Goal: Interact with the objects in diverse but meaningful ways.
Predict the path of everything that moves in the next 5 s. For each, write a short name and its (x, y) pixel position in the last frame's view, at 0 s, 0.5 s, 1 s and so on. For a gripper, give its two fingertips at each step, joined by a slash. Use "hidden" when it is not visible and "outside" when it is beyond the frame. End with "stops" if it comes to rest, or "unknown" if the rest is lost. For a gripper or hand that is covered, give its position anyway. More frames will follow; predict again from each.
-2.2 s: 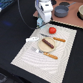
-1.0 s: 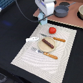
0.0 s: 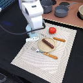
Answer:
light blue cup: (32, 31) (25, 40) hidden hidden hidden (20, 56) stops
gripper: (32, 28)/(30, 25) (24, 38)/(23, 35) (19, 47)/(19, 43) (18, 55)/(19, 51) (21, 51)/(22, 47) (31, 41)/(31, 37) (35, 41)/(35, 38) (33, 40)/(34, 36) (31, 38)/(33, 35) (33, 37)/(34, 33) (34, 36)/(35, 33)

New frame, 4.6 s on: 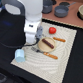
light blue cup: (20, 56) (20, 56) (20, 56) (19, 56) (19, 56) (19, 56) (19, 56) (19, 56) hidden hidden (18, 57)
white toy fish: hidden (33, 39) hidden hidden hidden hidden (33, 43) (32, 52) (33, 60) (33, 62) (33, 62)
gripper: (33, 36)/(34, 33) (34, 36)/(35, 33) (34, 39)/(35, 36) (34, 39)/(35, 36) (36, 34)/(36, 31) (35, 34)/(36, 31) (33, 43)/(35, 40) (31, 54)/(34, 50) (32, 61)/(35, 57) (34, 62)/(37, 58) (41, 51)/(45, 47)

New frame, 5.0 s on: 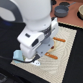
brown grilled sausage: (48, 44) (48, 44) (48, 44) (48, 44) (48, 43) (48, 43) (49, 43) (50, 43) (46, 40) (40, 41) (36, 42)
gripper: (41, 51)/(45, 47) (48, 42)/(50, 39) (48, 39)/(50, 36) (49, 38)/(51, 36) (48, 39)/(50, 36) (46, 42)/(48, 39) (46, 42)/(48, 40) (47, 42)/(49, 39) (44, 38)/(47, 35) (37, 40)/(40, 38) (33, 42)/(36, 40)

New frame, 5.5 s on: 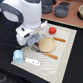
brown grilled sausage: (34, 42) (33, 36) (33, 35) (34, 38) stops
gripper: (31, 41)/(35, 39) (31, 36)/(34, 34) (31, 34)/(34, 32) (30, 36)/(33, 34) (33, 30)/(36, 28) (41, 24)/(42, 22) (47, 25)/(48, 22) (54, 27)/(54, 24) (57, 25)/(57, 22) (56, 25)/(56, 22) (57, 27)/(58, 24)

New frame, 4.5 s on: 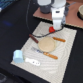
red tomato: (53, 30) (53, 30) (53, 30) (52, 30) (52, 30) hidden hidden (53, 30) (53, 29) (53, 27) (53, 30)
gripper: (56, 25)/(56, 22) (57, 27)/(58, 24) (56, 28)/(57, 25) (55, 30)/(55, 27) (55, 30)/(55, 27) (53, 31)/(53, 28) (51, 31)/(52, 28) (53, 30)/(53, 27) (53, 29)/(53, 27) (53, 28)/(53, 25) (54, 25)/(54, 22)

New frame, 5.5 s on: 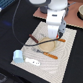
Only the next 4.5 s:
red tomato: (54, 35) (51, 42) hidden (50, 43) stops
gripper: (54, 32)/(55, 29) (52, 41)/(53, 38) (49, 43)/(51, 40) (51, 39)/(52, 35) (49, 33)/(50, 30) (45, 32)/(47, 29) (42, 31)/(45, 29) (38, 33)/(41, 31) (34, 36)/(37, 35) (31, 39)/(34, 37)

